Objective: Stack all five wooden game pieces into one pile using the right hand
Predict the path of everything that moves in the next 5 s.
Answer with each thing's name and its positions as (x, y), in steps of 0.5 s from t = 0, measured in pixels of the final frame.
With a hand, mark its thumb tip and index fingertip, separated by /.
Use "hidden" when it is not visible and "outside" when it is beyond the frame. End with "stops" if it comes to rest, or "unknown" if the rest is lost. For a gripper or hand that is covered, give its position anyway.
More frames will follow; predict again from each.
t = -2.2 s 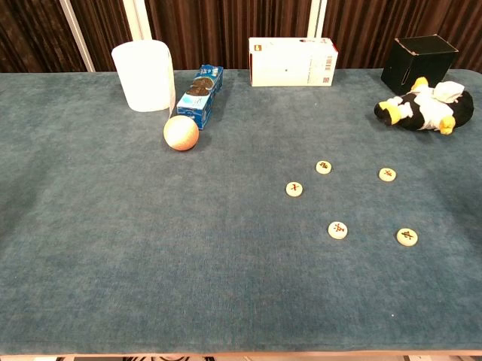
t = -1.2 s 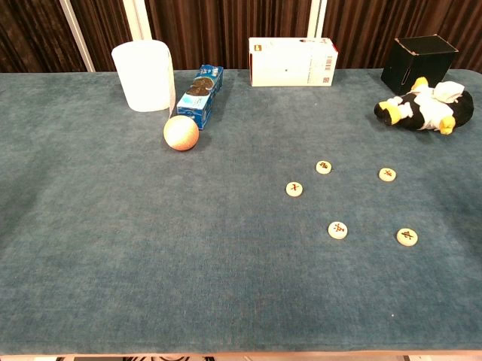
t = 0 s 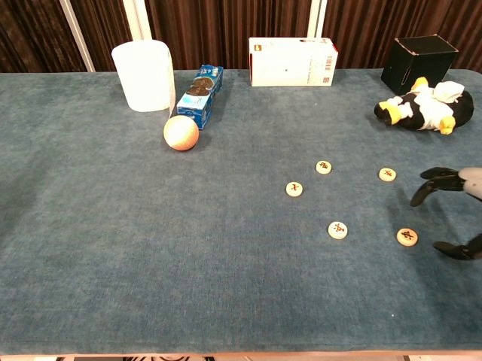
round wooden game piece with dark character: (407, 237) (407, 237) (407, 237) (408, 239) (405, 238) (391, 223) (356, 182) (331, 162) (322, 161) stops
right robot hand: (435, 245)/(413, 204) (416, 244)/(403, 218) (413, 249)/(402, 227) (415, 248)/(407, 230) (411, 247)/(404, 230) (397, 232)/(391, 214) (362, 190)/(356, 173) (334, 168)/(332, 154) (324, 166)/(324, 153) stops

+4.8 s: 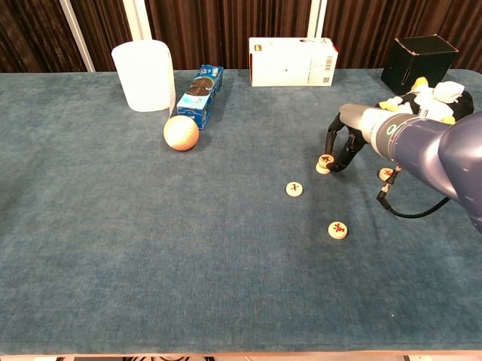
right robot hand: (328, 166)/(328, 153) (326, 168)/(326, 156) (328, 168)/(328, 155) (328, 168)/(328, 155) (328, 168)/(327, 155) (328, 168)/(327, 155) (326, 167)/(323, 153) (313, 165)/(310, 149) (290, 192)/(282, 171) (291, 194)/(284, 174) (294, 197)/(289, 181)

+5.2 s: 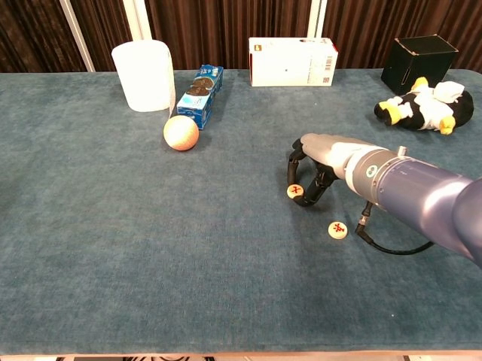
round wooden game piece with red character: (295, 191) (295, 192) (299, 171) (312, 154) (322, 154) (325, 156) stops
right robot hand: (295, 199)/(291, 184) (297, 199)/(293, 184) (299, 179)/(296, 164) (313, 160)/(311, 147) (322, 160)/(320, 147) (325, 162)/(323, 149) (327, 163)/(325, 150) (325, 161)/(322, 148) (318, 159)/(312, 143) (340, 180)/(328, 157) (367, 212)/(353, 185)

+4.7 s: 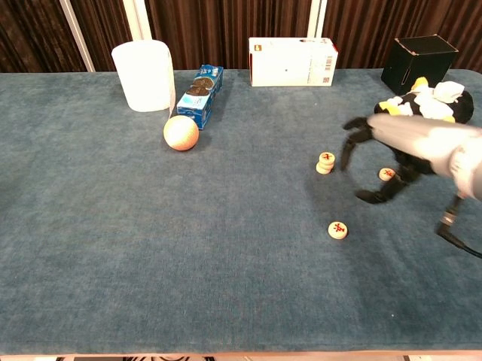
round wooden game piece with red character: (337, 230) (337, 230) (337, 230) (337, 230) (337, 231) (337, 232) (337, 234) (336, 233) (336, 234) (335, 199) (331, 150)
right robot hand: (358, 194)/(343, 168) (374, 223)/(360, 196) (367, 237)/(355, 209) (356, 240)/(346, 213) (349, 242)/(341, 220) (345, 243)/(339, 223) (341, 243)/(335, 225) (338, 243)/(333, 224) (336, 243)/(332, 225) (335, 208)/(332, 189) (331, 158)/(328, 142)

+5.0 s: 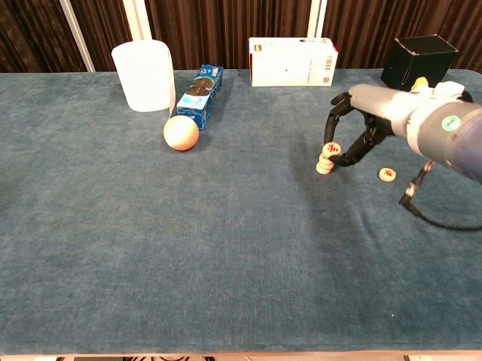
round wooden game piece with red character: (331, 150) (343, 137) (342, 143) (336, 149) (331, 151) (330, 151) stops
right robot hand: (331, 158)/(328, 142) (342, 143)/(341, 129) (340, 149)/(340, 136) (334, 155)/(334, 141) (329, 157)/(330, 144) (328, 157)/(329, 145) (327, 158)/(328, 145) (327, 159)/(328, 146) (326, 159)/(326, 147) (326, 159)/(325, 147) (330, 134)/(328, 120)

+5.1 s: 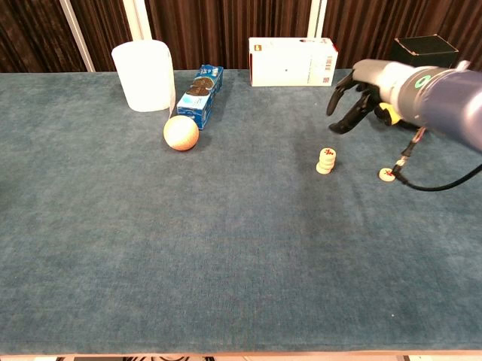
round wooden game piece with red character: (387, 174) (387, 174) (387, 174) (387, 174) (387, 175) (387, 176) (386, 175) (371, 149) (343, 147) (335, 151) (328, 149)
right robot hand: (331, 127)/(329, 114) (375, 155)/(371, 139) (395, 174)/(390, 157) (394, 180)/(390, 164) (389, 182)/(388, 168) (389, 183)/(388, 169) (387, 182)/(387, 168) (373, 156)/(372, 141) (343, 154)/(343, 140) (336, 158)/(335, 144) (328, 156)/(329, 142)

